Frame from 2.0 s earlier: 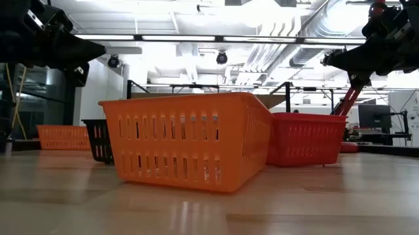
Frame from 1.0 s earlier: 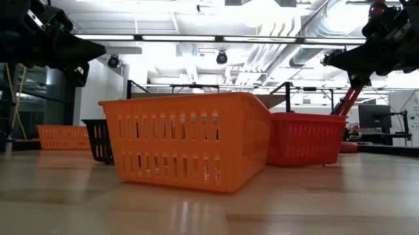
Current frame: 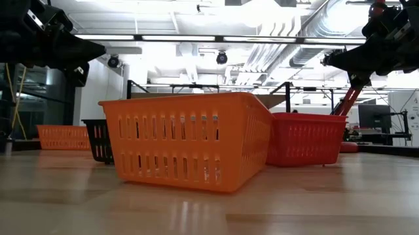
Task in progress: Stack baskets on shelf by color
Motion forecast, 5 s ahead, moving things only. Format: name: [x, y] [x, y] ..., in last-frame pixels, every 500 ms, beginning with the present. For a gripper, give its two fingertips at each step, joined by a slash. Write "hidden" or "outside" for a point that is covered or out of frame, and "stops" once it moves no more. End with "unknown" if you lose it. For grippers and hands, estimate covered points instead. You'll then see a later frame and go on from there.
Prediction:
robot's left gripper: [105, 51]/[105, 51] [105, 51]/[105, 51] [105, 51]/[105, 51] [105, 51]/[105, 51] [105, 51]/[105, 51] [107, 23]/[107, 23] [68, 43]/[57, 25] [13, 90]/outside outside outside [29, 83]/[28, 82]

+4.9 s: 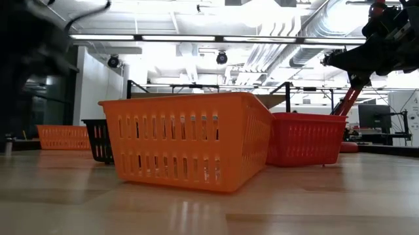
black slotted plastic basket: hidden [101, 8] [132, 47] [157, 79] [160, 81] stops
robot's left gripper: [4, 108]/[3, 107] [121, 7]/[121, 7] [176, 49]/[176, 49] [167, 74]/[167, 74] [170, 75]/[169, 75] [174, 59]/[173, 60] [172, 6]/[171, 3] [155, 59]/[155, 59] [167, 79]/[167, 79] [167, 80]/[167, 80] [157, 20]/[157, 20]

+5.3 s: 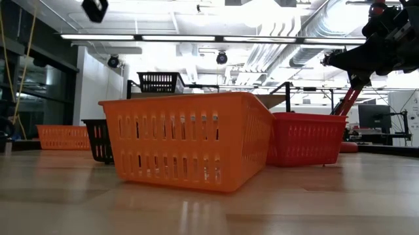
black slotted plastic basket: [118, 141] [118, 141] [118, 141] [120, 141] [143, 75] [160, 17] [164, 30] [166, 62] [163, 68] [161, 73] [160, 74]
robot's left gripper: outside [108, 22]/[103, 13] [138, 97]/[119, 84] [125, 156]/[104, 165] [125, 98]/[125, 98] outside [157, 39]/[157, 39] [155, 57]/[155, 57] [152, 63]/[152, 63] [154, 66]/[154, 66] [154, 57]/[152, 56]

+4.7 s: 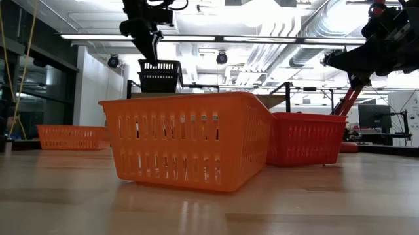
robot's left gripper: [155, 66]/[154, 66] [155, 48]/[154, 46] [175, 43]/[175, 42] [163, 55]/[163, 55] [163, 66]/[163, 66] [177, 43]/[177, 43] [202, 59]/[202, 59] [194, 72]/[194, 72] [187, 77]/[187, 77] [184, 51]/[184, 51] outside

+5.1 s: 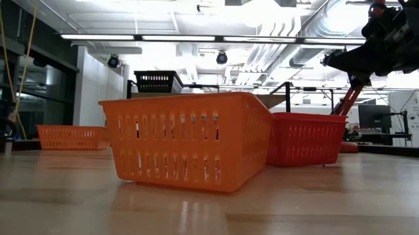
robot's right gripper: [328, 62]/[328, 62] [325, 32]/[325, 33] outside outside outside outside outside outside outside outside outside

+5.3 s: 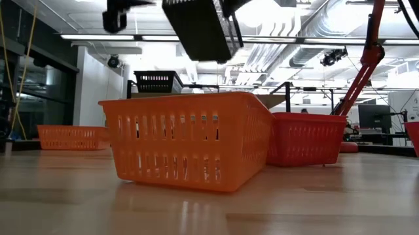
black slotted plastic basket: [202, 23] [205, 55] [200, 69] [197, 74] [194, 74] [186, 56] [164, 3] [154, 17] [160, 48] [162, 61] [161, 71]
robot's left gripper: [156, 1]/outside [163, 49]/[173, 26] [170, 85]/[185, 64] [170, 103]/[184, 87] [176, 96]/[176, 96] [173, 93]/[173, 93] [154, 0]/[154, 0] [136, 28]/[136, 28] [151, 51]/[151, 51] [145, 62]/[145, 62] [148, 72]/[148, 72]
robot's right gripper: [227, 18]/[227, 18] [239, 69]/[239, 69] [237, 84]/[237, 84] [231, 83]/[231, 83] [223, 80]/[222, 79] [225, 35]/[207, 30] [251, 18]/[242, 25] outside/[261, 4] [304, 4]/[306, 16] [311, 12]/[313, 23] [311, 12]/[312, 23]

